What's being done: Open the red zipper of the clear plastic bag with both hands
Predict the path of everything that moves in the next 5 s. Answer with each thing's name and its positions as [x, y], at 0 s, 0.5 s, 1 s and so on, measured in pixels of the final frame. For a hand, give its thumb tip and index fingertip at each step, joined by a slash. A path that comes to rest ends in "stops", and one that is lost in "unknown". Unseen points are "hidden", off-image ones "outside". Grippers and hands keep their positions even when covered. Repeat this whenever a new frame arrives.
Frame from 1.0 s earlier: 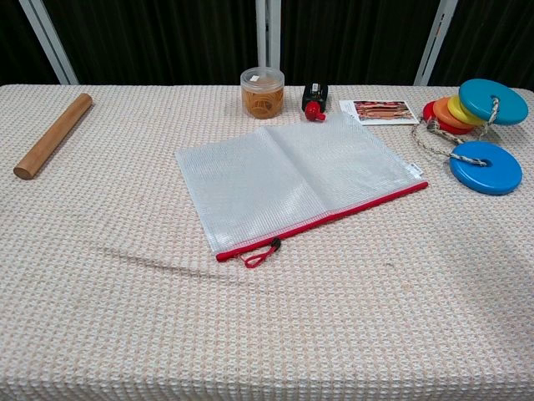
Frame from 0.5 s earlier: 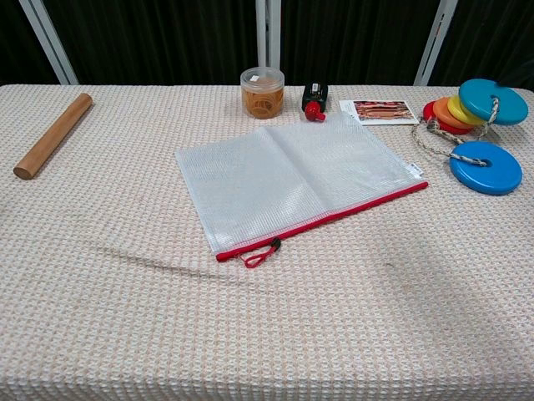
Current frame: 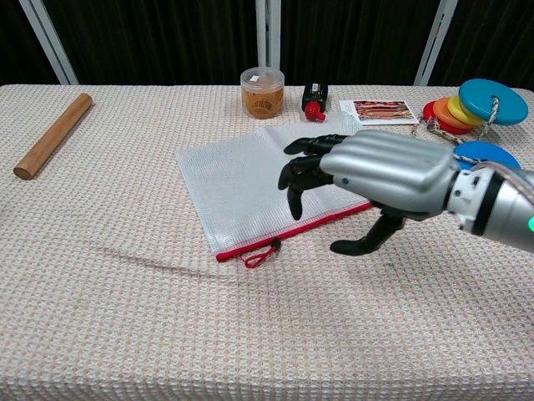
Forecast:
clear plastic bag with red zipper: [290, 178] [290, 178] [290, 178] [290, 177] [284, 162] [277, 148] [270, 145] [267, 147] [259, 146] [246, 145] [234, 142]
left robot hand: outside outside outside outside [33, 163]/[58, 101] [113, 138]/[134, 86] [146, 123]/[155, 90] [149, 116]/[148, 97] [138, 110]/[136, 95] [124, 102]/[120, 86] [110, 92]/[107, 78]
right robot hand: [331, 246]/[297, 218] [279, 259]/[258, 242] [259, 263]/[248, 254] [252, 248]/[245, 244] [215, 165]/[210, 163] [175, 97]/[169, 94] [158, 78]/[152, 77] [155, 84]/[150, 80] [168, 93]/[163, 92] [187, 105]/[183, 105] [211, 121]/[207, 126]

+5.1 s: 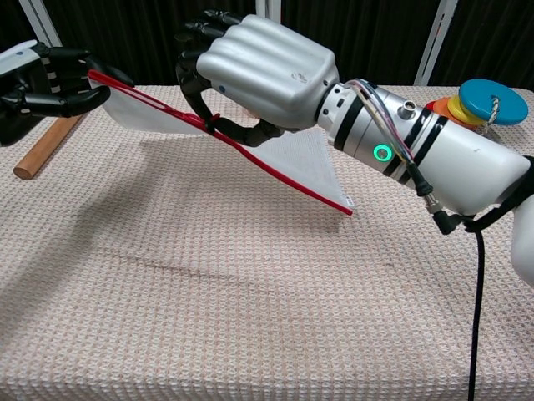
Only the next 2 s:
clear plastic bag with red zipper: [233, 142] [227, 142] [221, 130] [224, 140] [235, 169]
left robot hand: [108, 91]/[105, 77] [101, 93]/[97, 78] [99, 98]/[94, 84] [91, 110]/[88, 91] [39, 149]/[47, 97]
right robot hand: [214, 123]/[210, 129] [287, 143]/[279, 154] [374, 162]/[366, 172] [402, 172]/[390, 169] [454, 183]/[403, 87]

